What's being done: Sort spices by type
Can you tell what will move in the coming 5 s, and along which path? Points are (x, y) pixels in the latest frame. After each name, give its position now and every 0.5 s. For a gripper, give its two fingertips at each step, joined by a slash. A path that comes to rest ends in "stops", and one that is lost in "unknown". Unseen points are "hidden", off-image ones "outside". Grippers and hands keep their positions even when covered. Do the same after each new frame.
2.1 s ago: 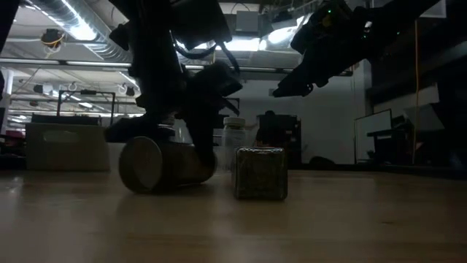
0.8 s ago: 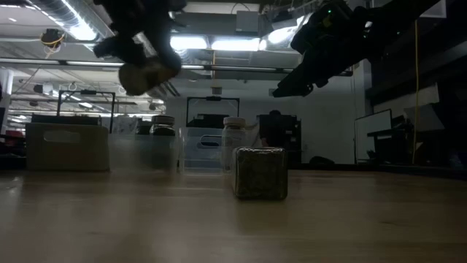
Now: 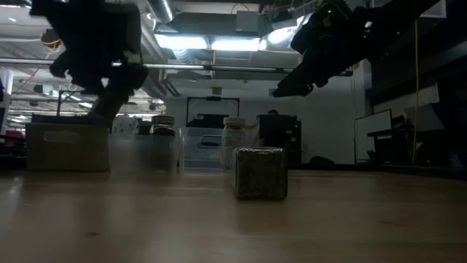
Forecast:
robot's left gripper: (110, 95)/(127, 98) (104, 115)/(122, 117) (99, 129)/(117, 129) (96, 135)/(113, 136) (95, 135)/(113, 136) (91, 138)/(114, 141) (103, 130)/(124, 134) (110, 126)/(130, 130) (110, 129)/(128, 133) (114, 127)/(132, 131) (93, 127)/(110, 131)

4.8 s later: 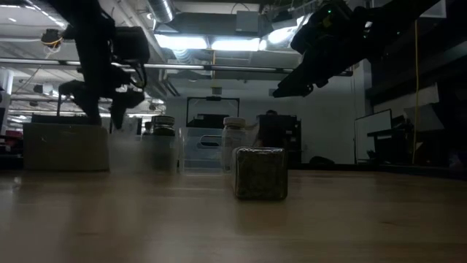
robot's left gripper: (100, 123)/(118, 128) (90, 133)/(107, 138) (82, 147)/(98, 154) (80, 152)/(92, 158) (89, 146)/(101, 149) (100, 120)/(115, 121) (95, 119)/(111, 119) (93, 117)/(109, 116) (88, 127)/(104, 128) (86, 129)/(104, 132) (93, 131)/(110, 134)

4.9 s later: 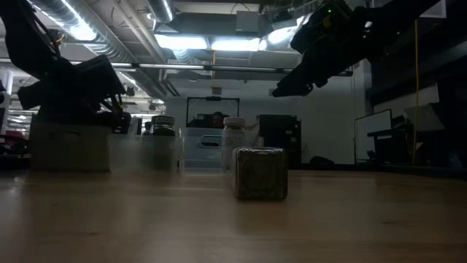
beige bin: (71, 147) (73, 148) (85, 148) (89, 148) stops
frosted plastic bin: (143, 153) (143, 153) (150, 153) (156, 154) stops
clear plastic bin: (217, 150) (217, 150) (223, 150) (227, 150) stops
dark spice jar with metal lid: (163, 142) (163, 142) (169, 142) (174, 143) stops
clear spice jar with white lid: (234, 144) (234, 144) (240, 144) (245, 145) stops
robot's left gripper: (92, 131)/(110, 133) (93, 132)/(110, 134) (90, 134)/(111, 137) (105, 120)/(125, 123) (115, 106)/(134, 102) (133, 86)/(145, 79) (128, 96)/(134, 88) (125, 85)/(129, 77) (123, 94)/(127, 87) stops
robot's right gripper: (278, 88)/(273, 96) (278, 88)/(273, 96) (278, 88)/(273, 96) (278, 88)/(274, 96) (278, 88)/(274, 97) (288, 72)/(272, 77) (300, 32)/(273, 39) (258, 22)/(254, 46) (255, 49)/(277, 78) (242, 109)/(274, 135) (237, 117)/(275, 135)

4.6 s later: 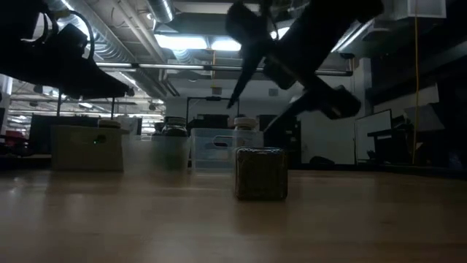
square spice jar with white label: (260, 172) (260, 173) (260, 173) (280, 173) (300, 163) (264, 116) (224, 73) (216, 89) (207, 105) (206, 119) (210, 129)
robot's left gripper: (123, 94)/(127, 89) (124, 93)/(126, 91) (124, 95)/(126, 94) (124, 101)/(126, 100) (123, 102)/(126, 101) (124, 102)/(126, 101) (124, 101)/(126, 101) (124, 100)/(126, 102) (120, 100)/(127, 95) (120, 81)/(125, 74) (120, 80)/(124, 72)
robot's right gripper: (233, 110)/(266, 136) (232, 113)/(270, 131) (234, 150)/(277, 166) (251, 167)/(296, 179) (270, 172)/(303, 178) (235, 112)/(261, 121) (210, 65)/(224, 69) (204, 75)/(211, 79) (194, 93)/(197, 98) (199, 108)/(201, 112) (203, 118)/(205, 120)

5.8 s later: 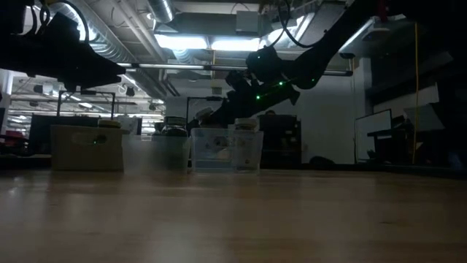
square spice jar with white label: (211, 134) (216, 145) (218, 146) stops
robot's right gripper: (206, 124)/(210, 125) (205, 124)/(210, 126) (202, 118)/(208, 120) (216, 95)/(220, 100) (252, 83)/(255, 90) (307, 86)/(311, 96) (341, 87)/(341, 98) (350, 103)/(348, 113) (351, 104)/(349, 112) (356, 118)/(353, 124) (356, 118)/(353, 124)

